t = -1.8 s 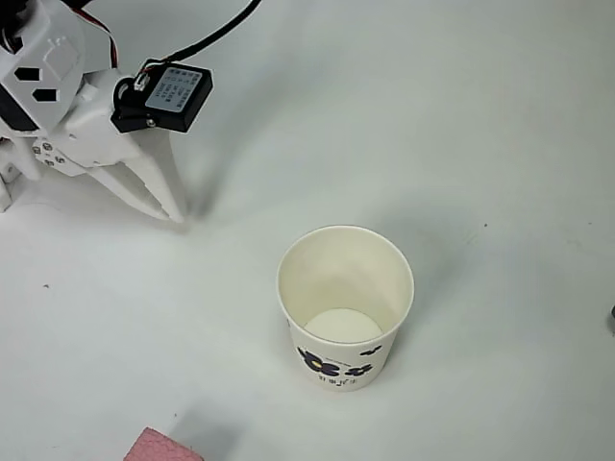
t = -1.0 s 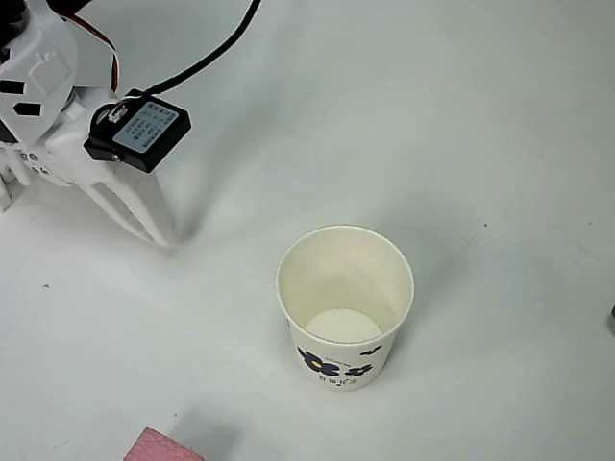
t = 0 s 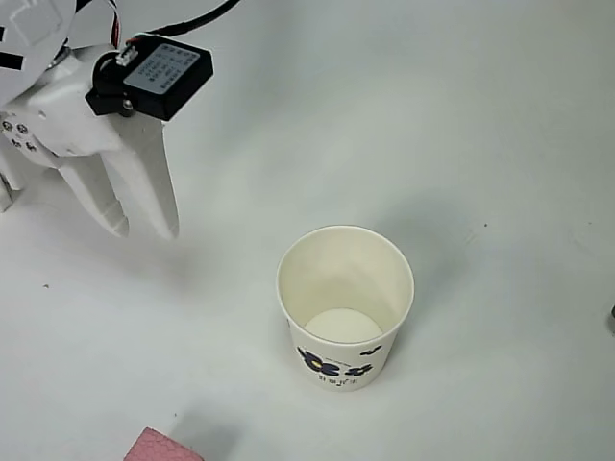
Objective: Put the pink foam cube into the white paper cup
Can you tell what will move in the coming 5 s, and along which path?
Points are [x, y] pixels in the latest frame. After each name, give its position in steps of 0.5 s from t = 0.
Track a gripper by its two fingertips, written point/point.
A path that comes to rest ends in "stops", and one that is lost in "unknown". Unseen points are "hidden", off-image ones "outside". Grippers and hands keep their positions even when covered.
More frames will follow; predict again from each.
pink foam cube: [161, 458] [161, 458] [161, 458] [161, 458] [161, 458] [161, 458] [161, 458] [192, 431] [234, 389] [320, 282] [356, 218]
gripper: [166, 260]/[200, 219] [152, 290]/[203, 230] [182, 374]/[225, 303] [188, 431]/[230, 353] outside/[243, 387] outside/[243, 414] outside/[233, 431] outside/[216, 454] [282, 417]/[294, 365] [381, 297]/[385, 249] [406, 232]/[408, 186]

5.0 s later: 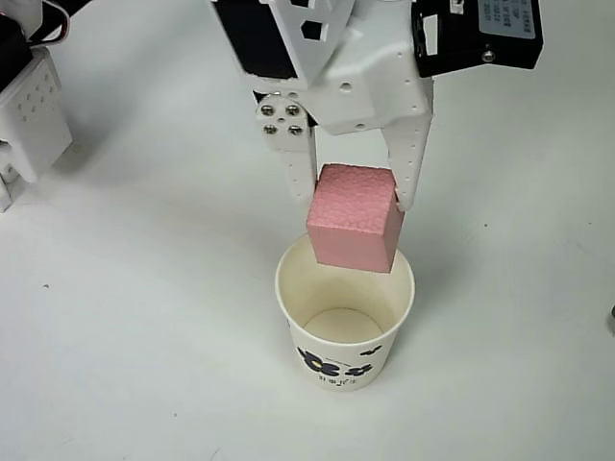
pink foam cube: [356, 218] [338, 225] [338, 265] [337, 306] [337, 313] stops
gripper: [406, 232]/[408, 186] [382, 242]/[387, 197] [378, 248]/[382, 202] [372, 259]/[376, 184] [365, 266]/[365, 178] [365, 269]/[370, 229] [365, 224]/[365, 224] [269, 136]/[269, 136] [238, 174]/[238, 174] [263, 208]/[263, 208] [246, 219]/[246, 219]

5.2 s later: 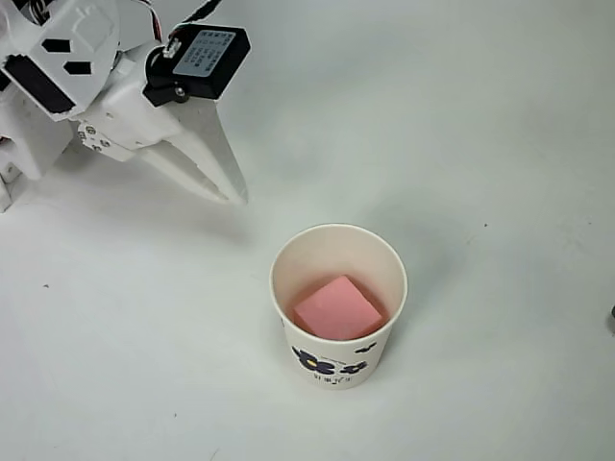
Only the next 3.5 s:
gripper: [240, 219]/[240, 219] [241, 220]/[241, 220] [248, 213]/[248, 213] [221, 233]/[221, 233] [176, 237]/[176, 237] [163, 239]/[163, 239] stops

